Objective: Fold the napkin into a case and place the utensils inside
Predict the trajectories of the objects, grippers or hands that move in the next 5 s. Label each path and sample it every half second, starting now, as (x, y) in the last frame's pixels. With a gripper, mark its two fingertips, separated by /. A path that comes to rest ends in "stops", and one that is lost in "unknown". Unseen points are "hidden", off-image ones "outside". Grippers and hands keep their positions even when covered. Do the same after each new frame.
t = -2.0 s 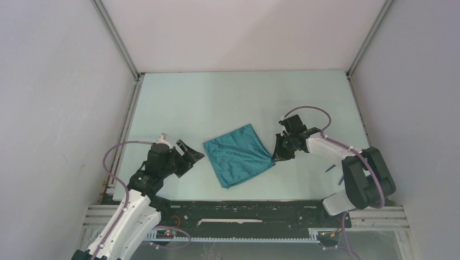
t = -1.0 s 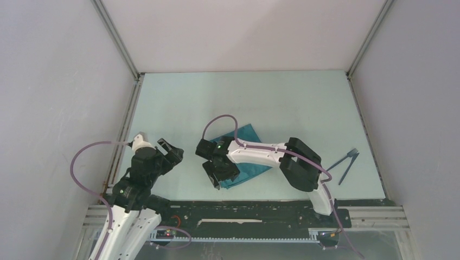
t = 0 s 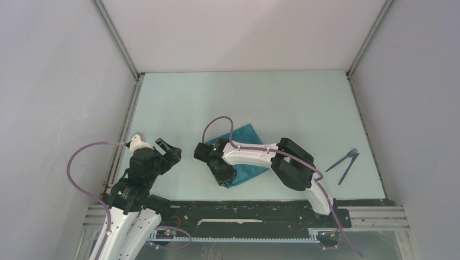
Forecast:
teal napkin: (239, 156) (239, 155) (241, 153) (243, 152) (245, 151) (246, 150) (249, 150) stops
robot's left gripper: (165, 160)/(179, 149) (168, 159)/(181, 149) (194, 167)/(206, 156) (207, 160)/(214, 148) (213, 156)/(219, 146) (218, 148)/(219, 146) (229, 141)/(229, 141) (236, 139)/(236, 139) (240, 136)/(240, 136) stops
robot's right gripper: (226, 184)/(232, 181) (231, 181)/(231, 181) (233, 178)/(233, 178) (236, 177)/(236, 177) (237, 173)/(237, 173) (238, 172)/(238, 172) (245, 172)/(245, 172) (249, 172)/(249, 172) (252, 170)/(252, 170) (254, 169)/(254, 169) (256, 167)/(256, 167)

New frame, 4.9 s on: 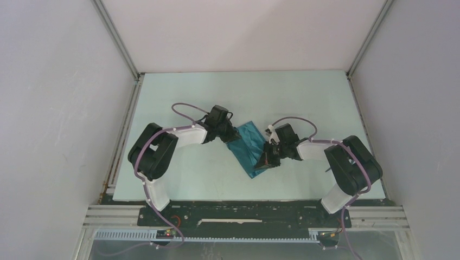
robot's left gripper: (241, 136)/(241, 136) (240, 138)/(240, 138) (240, 137)/(240, 137) (241, 137)/(241, 137) (241, 138)/(246, 134) (233, 126)/(233, 126) (236, 130)/(236, 130) (239, 131)/(239, 131) stops
robot's right gripper: (256, 168)/(256, 168) (256, 167)/(256, 167) (257, 157)/(267, 156) (245, 161)/(251, 162) (246, 166)/(248, 167) (245, 165)/(247, 165) (244, 166)/(246, 167) (243, 164)/(249, 166) (254, 159)/(261, 161) (257, 163)/(262, 164) (231, 145)/(236, 147)

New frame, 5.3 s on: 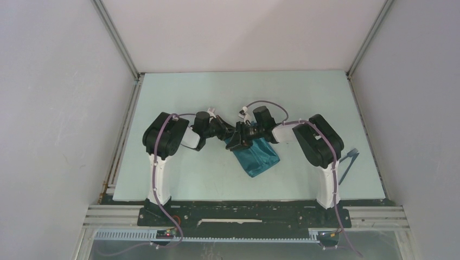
teal napkin: (252, 149) (252, 149) (252, 149) (251, 149) (251, 149) (245, 155) stops
robot's left gripper: (241, 130)/(241, 130) (241, 130)/(241, 130) (241, 130)/(241, 130) (239, 129)/(242, 124) (232, 127)/(238, 122) (235, 154)/(247, 153) (256, 171)/(271, 175) (255, 177)/(263, 179) (259, 178)/(260, 178) (254, 172)/(254, 172) (254, 170)/(254, 170)
robot's right gripper: (226, 148)/(229, 149) (234, 165)/(238, 167) (241, 173)/(245, 175) (274, 139)/(284, 144) (274, 151)/(278, 153) (259, 174)/(261, 175) (283, 148)/(293, 157) (282, 155)/(292, 162) (278, 155)/(288, 163) (264, 148)/(271, 157) (254, 145)/(258, 154)

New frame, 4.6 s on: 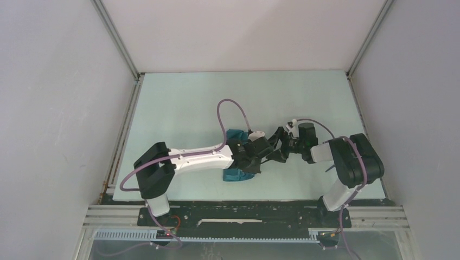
teal napkin: (242, 156) (242, 156) (242, 157) (243, 157) (242, 155) (240, 154) (238, 155) (235, 155) stops
robot's left gripper: (255, 170)/(255, 170) (254, 169)/(254, 169) (253, 171)/(253, 171) (252, 172)/(263, 174) (216, 161)/(229, 157) (229, 159)/(232, 158) (231, 160)/(233, 159) (229, 162)/(232, 161) (217, 167)/(228, 163) (218, 159)/(232, 155) (217, 154)/(227, 151)
robot's right gripper: (259, 147)/(265, 156) (254, 144)/(258, 152) (255, 142)/(257, 147) (257, 144)/(257, 144) (254, 142)/(254, 142) (243, 141)/(243, 141) (237, 148)/(237, 148) (227, 141)/(227, 141) (228, 144)/(228, 144) (225, 146)/(225, 146) (224, 147)/(224, 147)

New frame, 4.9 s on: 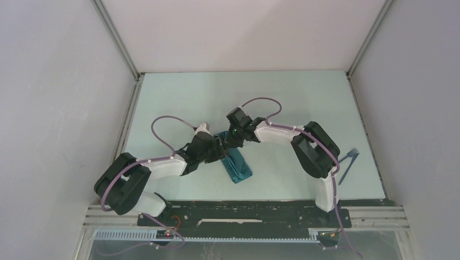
robot's left gripper: (218, 154)/(229, 151) (218, 154)/(225, 151) (219, 154)/(223, 152) (219, 154)/(223, 152) (218, 154)/(222, 153) (215, 157)/(224, 153) (200, 160)/(210, 154) (208, 154)/(213, 151) stops
robot's right gripper: (224, 146)/(224, 146) (222, 147)/(225, 148) (225, 140)/(237, 145) (228, 134)/(236, 139) (227, 137)/(230, 138) (213, 139)/(213, 139) (214, 140)/(215, 141) (210, 139)/(215, 141) (213, 136)/(220, 135) (212, 136)/(220, 134) (216, 134)/(217, 134)

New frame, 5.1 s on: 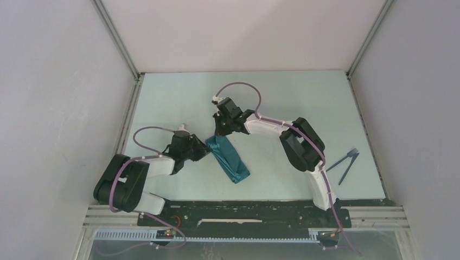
robot's right gripper: (216, 134)/(216, 134) (212, 137)/(212, 137) (215, 136)/(215, 136) (213, 136)/(213, 136) (212, 137)/(212, 137) (209, 139)/(209, 139) (211, 140)/(211, 140) (211, 144)/(213, 143) stops

